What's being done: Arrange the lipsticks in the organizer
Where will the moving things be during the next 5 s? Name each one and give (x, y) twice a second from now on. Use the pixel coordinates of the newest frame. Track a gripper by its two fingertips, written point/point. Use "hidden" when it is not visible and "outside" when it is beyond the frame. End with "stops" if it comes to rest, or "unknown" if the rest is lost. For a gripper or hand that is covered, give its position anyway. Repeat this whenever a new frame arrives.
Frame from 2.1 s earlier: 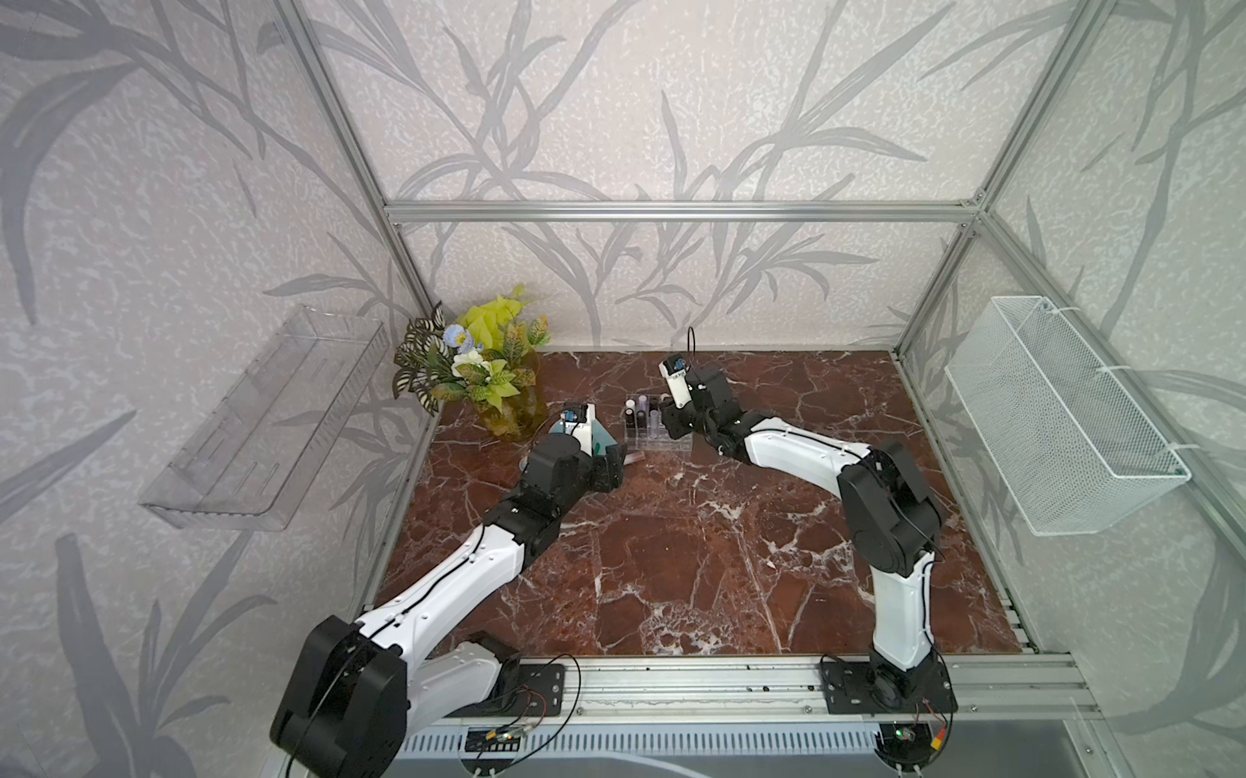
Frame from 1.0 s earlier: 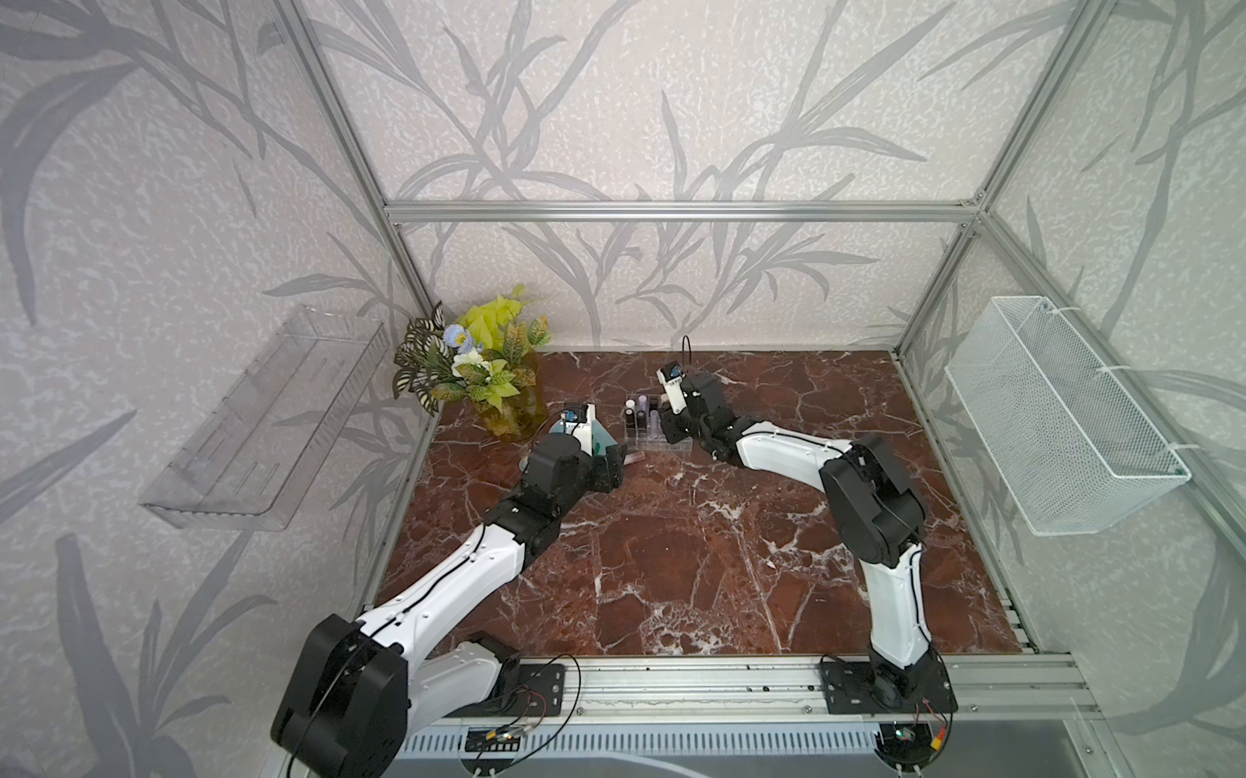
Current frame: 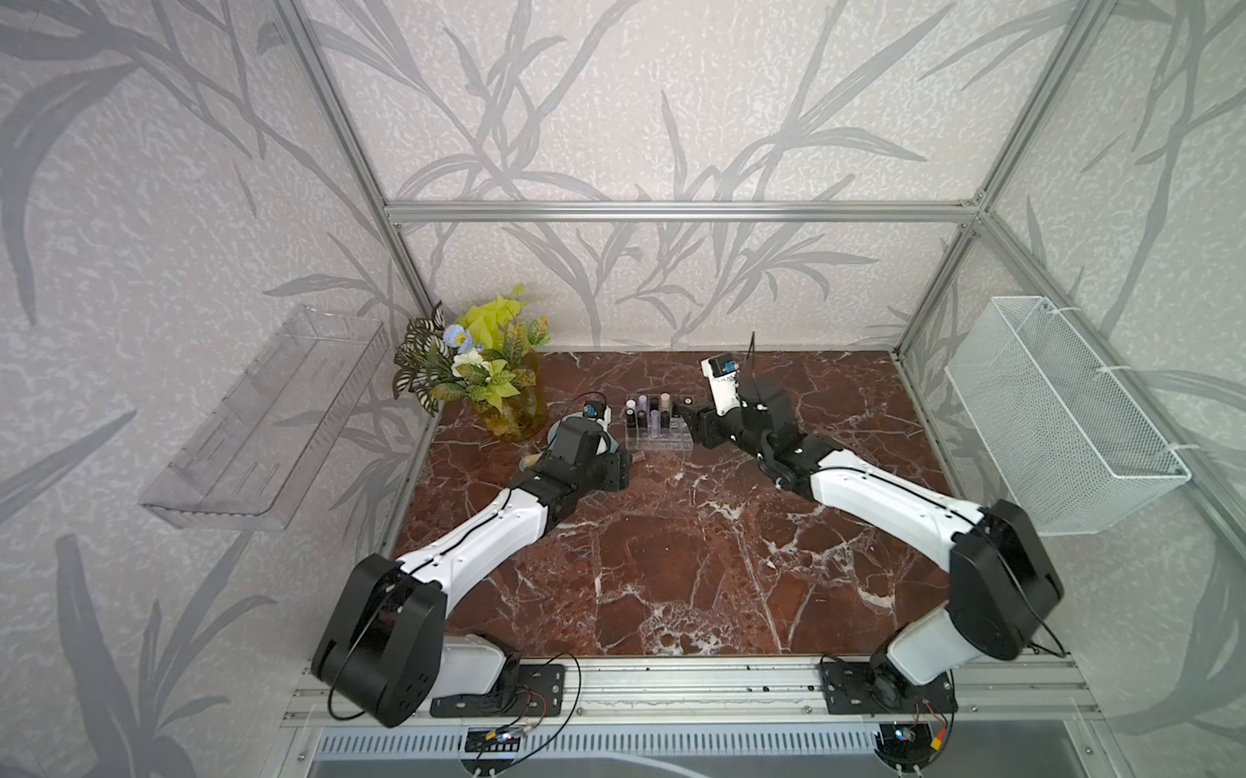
robot's left gripper: (596, 455)/(629, 458) (607, 458)/(637, 465) (615, 453)/(644, 462) (615, 454)/(644, 463) (620, 462)/(643, 470) (622, 469)/(642, 476) (626, 479)/(639, 485) (630, 486)/(638, 489) (625, 484)/(644, 492) (631, 487)/(639, 490) (643, 494)/(651, 497)
robot's right gripper: (680, 409)/(708, 397) (721, 449)/(751, 435) (730, 455)/(761, 442) (731, 456)/(761, 443) (730, 457)/(761, 444) (731, 460)/(761, 448) (733, 463)/(763, 450) (738, 464)/(769, 452) (739, 466)/(770, 454) (741, 466)/(772, 454) (732, 479)/(762, 472)

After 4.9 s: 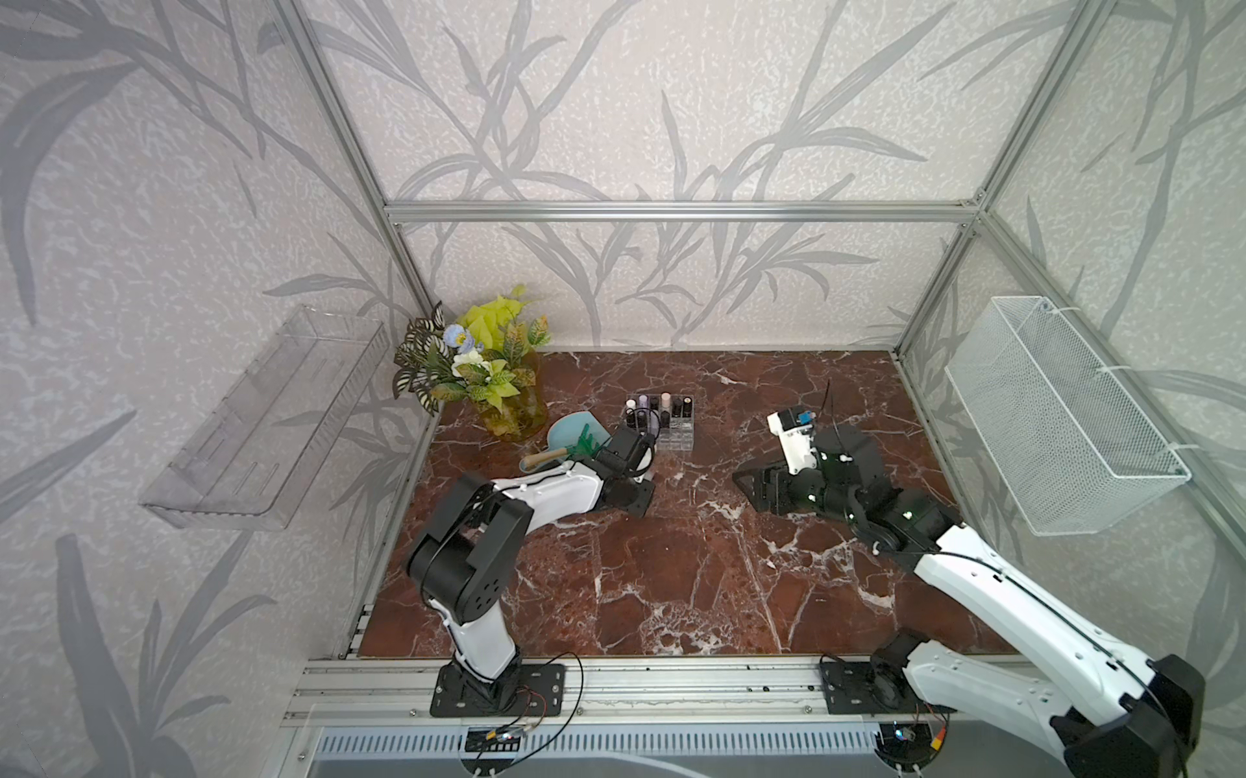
pink lip gloss tube: hidden (695, 461) (700, 473) (699, 471) (701, 471) (697, 475) (697, 475) (698, 476) (700, 457) (695, 421) (684, 411)
robot's left gripper: (636, 496)/(644, 499) (684, 480)/(691, 483) (690, 491)/(696, 495) (693, 487)/(698, 491) (692, 488)/(697, 493) (690, 490)/(696, 495) (689, 491)/(695, 495) (681, 485)/(697, 496) (618, 472)/(645, 481) (602, 459)/(627, 460) (618, 447)/(642, 448)
robot's right gripper: (734, 477)/(764, 468) (724, 444)/(752, 445) (720, 454)/(735, 457) (709, 450)/(720, 453) (705, 447)/(713, 448) (694, 456)/(701, 456) (696, 457)/(701, 457) (697, 457)/(701, 457) (699, 436)/(706, 434) (695, 399)/(704, 397) (683, 393)/(692, 390)

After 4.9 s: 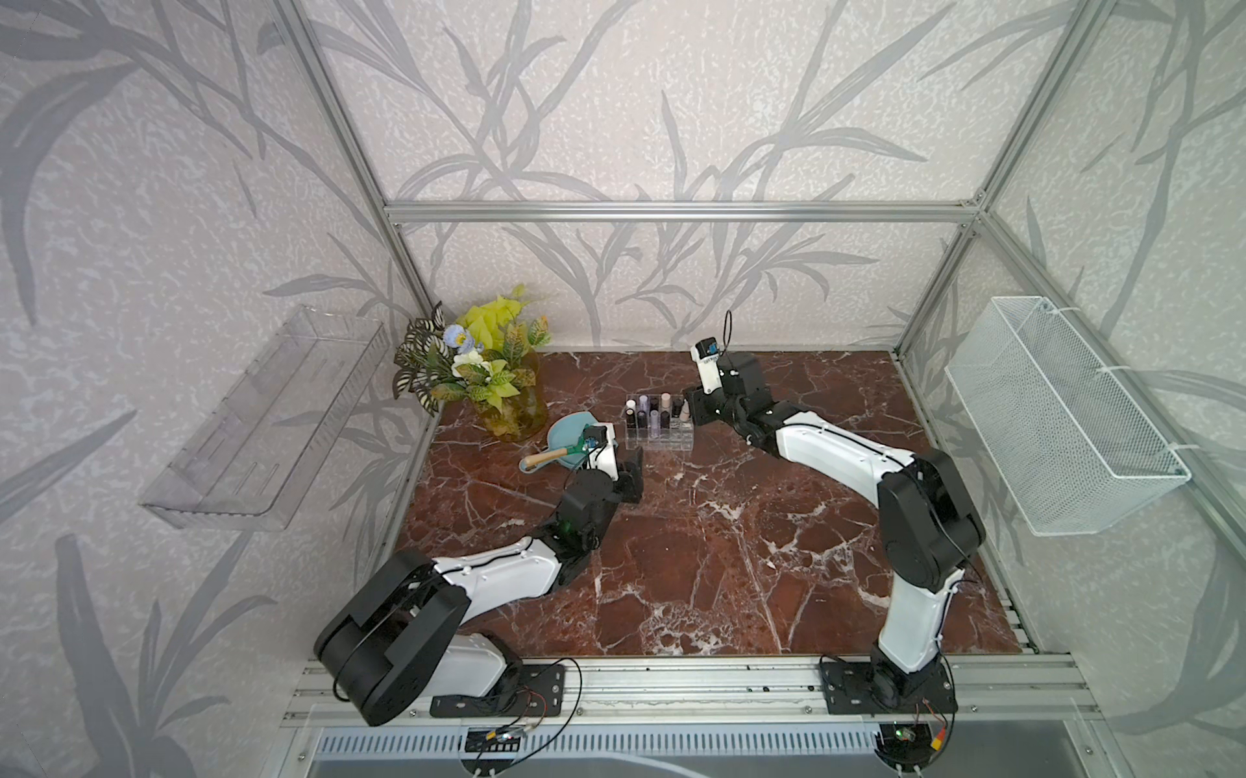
robot's left gripper: (616, 449)/(640, 450) (620, 448)/(643, 450) (619, 448)/(643, 449) (619, 448)/(643, 449) (619, 448)/(643, 449) (619, 447)/(642, 449) (607, 442)/(635, 443) (505, 447)/(542, 435) (475, 470)/(521, 456) (488, 462)/(538, 455) (492, 451)/(542, 448)
robot's right gripper: (685, 392)/(693, 389) (679, 395)/(687, 392) (673, 396)/(681, 392) (672, 397)/(680, 393) (674, 399)/(682, 395) (669, 402)/(683, 396) (680, 415)/(718, 399) (781, 437)/(832, 428) (821, 451)/(873, 454) (819, 446)/(870, 449) (816, 464)/(865, 465)

